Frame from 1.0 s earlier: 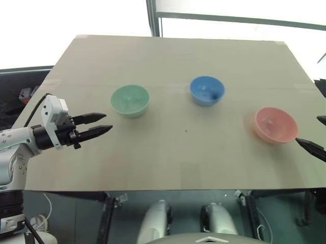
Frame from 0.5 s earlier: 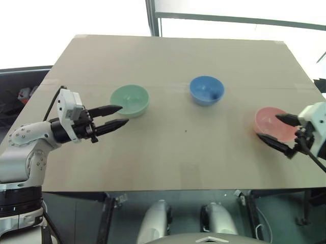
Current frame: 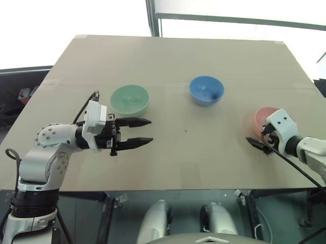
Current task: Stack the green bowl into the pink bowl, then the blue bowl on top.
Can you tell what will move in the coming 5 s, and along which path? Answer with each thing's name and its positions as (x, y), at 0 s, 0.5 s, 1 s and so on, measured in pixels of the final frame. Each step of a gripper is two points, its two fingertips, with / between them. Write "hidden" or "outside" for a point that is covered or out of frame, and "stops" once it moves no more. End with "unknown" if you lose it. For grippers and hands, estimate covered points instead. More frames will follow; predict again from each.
pink bowl: (276, 126) (272, 121) (193, 120) (194, 116) (194, 116) (194, 116) (194, 116) (194, 116) (191, 117) stops
green bowl: (130, 101) (130, 101) (130, 101) (130, 101) (130, 98) (145, 89) (174, 95) (197, 106) (192, 114) stops
left gripper: (152, 122)/(154, 139) (153, 120)/(156, 137) (148, 115)/(153, 129) (135, 105)/(143, 116) (136, 110)/(141, 115) (152, 103)/(155, 107) (171, 109)/(174, 115) (185, 118)/(187, 126) (188, 96)/(183, 115) (158, 102)/(168, 122) (154, 98)/(170, 117)
right gripper: (263, 127)/(246, 137) (256, 127)/(250, 130) (183, 131)/(180, 137) (195, 108)/(184, 128) (210, 98)/(197, 119) (231, 98)/(213, 116) (254, 110)/(232, 127) (271, 119)/(245, 137) (261, 112)/(236, 130) (230, 89)/(218, 110) (213, 94)/(210, 111)

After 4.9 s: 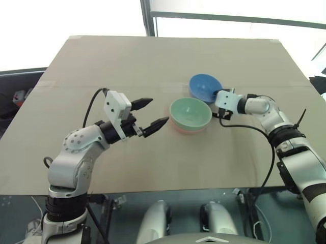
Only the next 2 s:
blue bowl: (205, 89) (214, 85) (205, 56) (194, 103) (199, 109)
left gripper: (153, 99)/(169, 117) (158, 96)/(175, 114) (153, 89)/(171, 105) (149, 91)/(166, 106) (144, 98)/(162, 113)
right gripper: (213, 93)/(209, 113) (212, 100)/(211, 104) (209, 78)/(202, 83) (203, 103)/(201, 118) (229, 91)/(219, 117)

